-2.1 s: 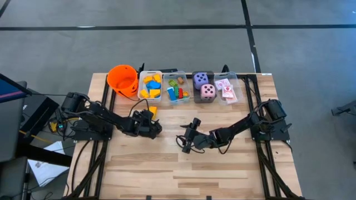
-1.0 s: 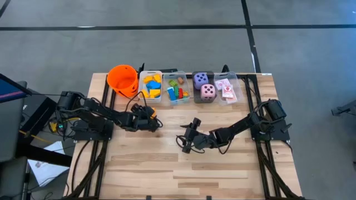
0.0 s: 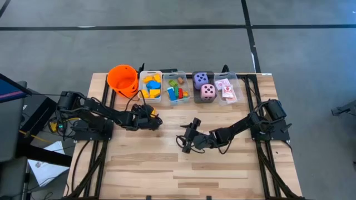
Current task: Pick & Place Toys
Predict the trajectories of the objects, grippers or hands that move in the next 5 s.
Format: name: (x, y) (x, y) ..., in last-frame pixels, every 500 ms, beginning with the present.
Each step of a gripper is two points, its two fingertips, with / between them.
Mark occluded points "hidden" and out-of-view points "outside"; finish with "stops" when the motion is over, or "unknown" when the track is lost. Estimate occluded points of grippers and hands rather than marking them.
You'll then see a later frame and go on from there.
yellow toy block: (151, 113) (150, 114) (147, 114) (146, 114) (146, 114) (146, 114) (147, 114) (148, 112) (147, 102) (145, 91) (145, 86)
robot's left gripper: (149, 108)/(158, 114) (148, 113)/(158, 121) (144, 111)/(154, 119) (136, 117)/(148, 121) (140, 118)/(150, 121) (141, 117)/(151, 119) (143, 114)/(154, 118) (145, 114)/(152, 118) (150, 100)/(157, 105) (140, 83)/(150, 88) (140, 83)/(151, 89)
robot's right gripper: (177, 135)/(180, 126) (177, 135)/(180, 126) (177, 135)/(180, 127) (177, 135)/(180, 127) (177, 135)/(180, 127) (177, 135)/(180, 126) (177, 135)/(180, 126) (177, 135)/(180, 126) (177, 135)/(180, 126) (176, 136)/(180, 128) (189, 134)/(193, 124)

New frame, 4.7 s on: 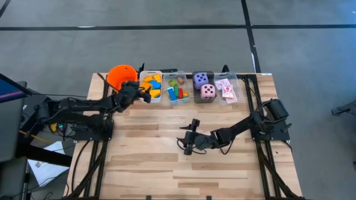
robot's left gripper: (140, 82)/(151, 87) (144, 89)/(152, 97) (146, 112)/(145, 125) (143, 117)/(142, 129) (142, 120)/(139, 132) stops
robot's right gripper: (177, 138)/(179, 128) (210, 134)/(215, 124) (220, 142)/(218, 132) (222, 140)/(218, 130) (220, 138)/(217, 129) stops

